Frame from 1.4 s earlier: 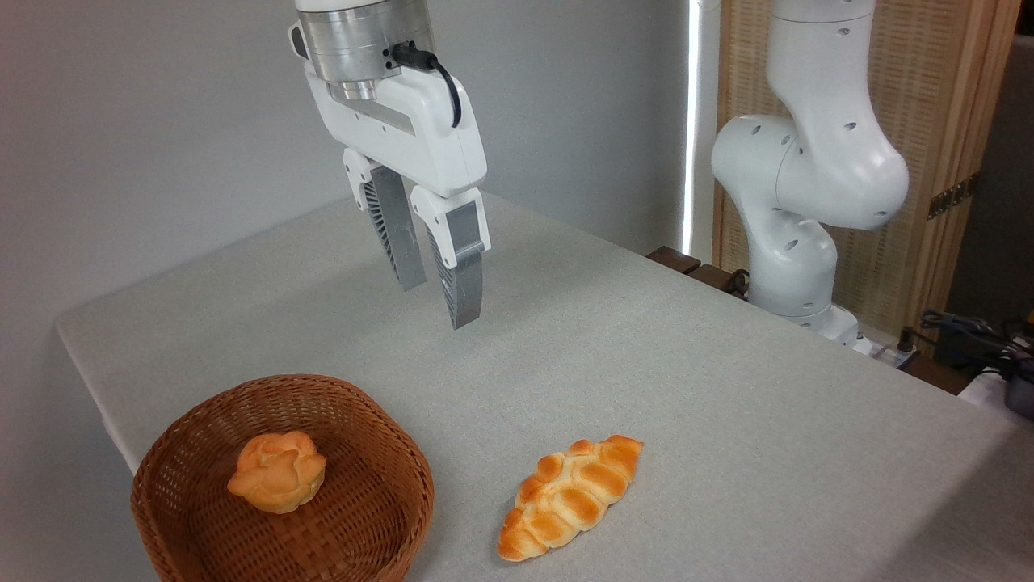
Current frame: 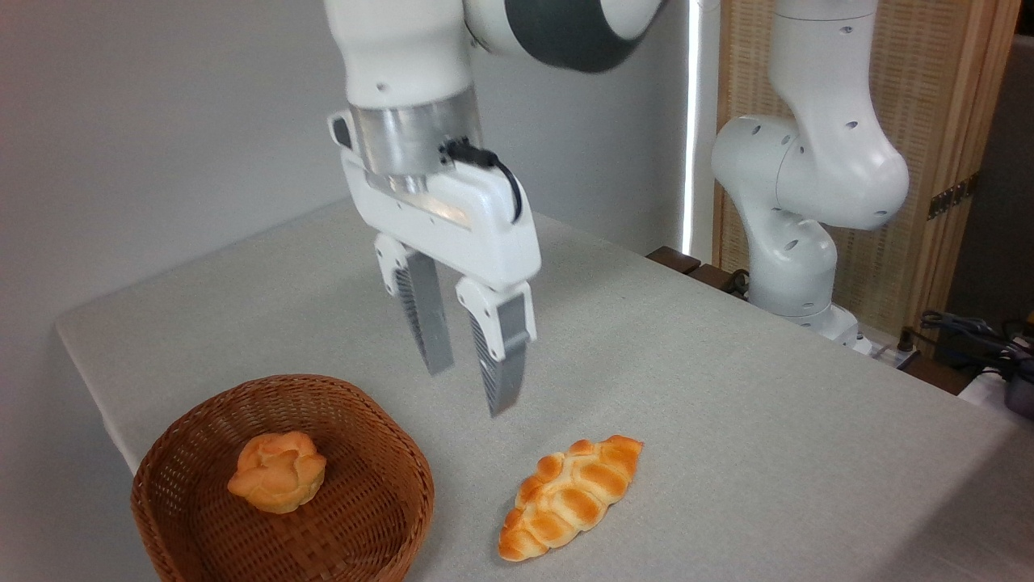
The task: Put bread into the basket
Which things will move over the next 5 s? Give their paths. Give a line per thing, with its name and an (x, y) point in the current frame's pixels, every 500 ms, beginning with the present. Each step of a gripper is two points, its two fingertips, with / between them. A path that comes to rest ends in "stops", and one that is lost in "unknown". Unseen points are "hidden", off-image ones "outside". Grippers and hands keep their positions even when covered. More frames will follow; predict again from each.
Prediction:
long braided bread loaf: (570, 498) (570, 498) (569, 496) (567, 491) (565, 485) (564, 458) (532, 431) (388, 415) (286, 455) (287, 491) (288, 527)
white gripper with gray fingers: (441, 370)/(502, 411) (500, 426)/(562, 464) (530, 469)/(591, 507) (535, 487)/(595, 528) (535, 484)/(592, 522) (535, 454)/(579, 483) (506, 424)/(538, 445) (367, 407)/(388, 431) (266, 443)/(284, 473) (265, 461)/(284, 502) (263, 479)/(284, 530)

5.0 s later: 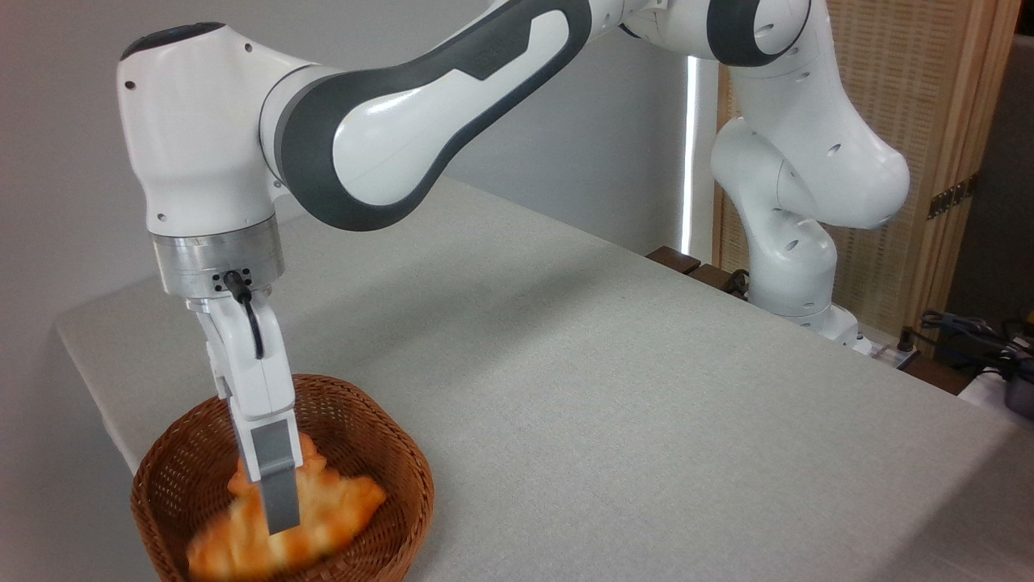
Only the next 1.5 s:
white gripper with gray fingers: (263, 479)/(284, 530) (308, 398)/(344, 444) (352, 318)/(403, 358) (397, 295)/(455, 331)

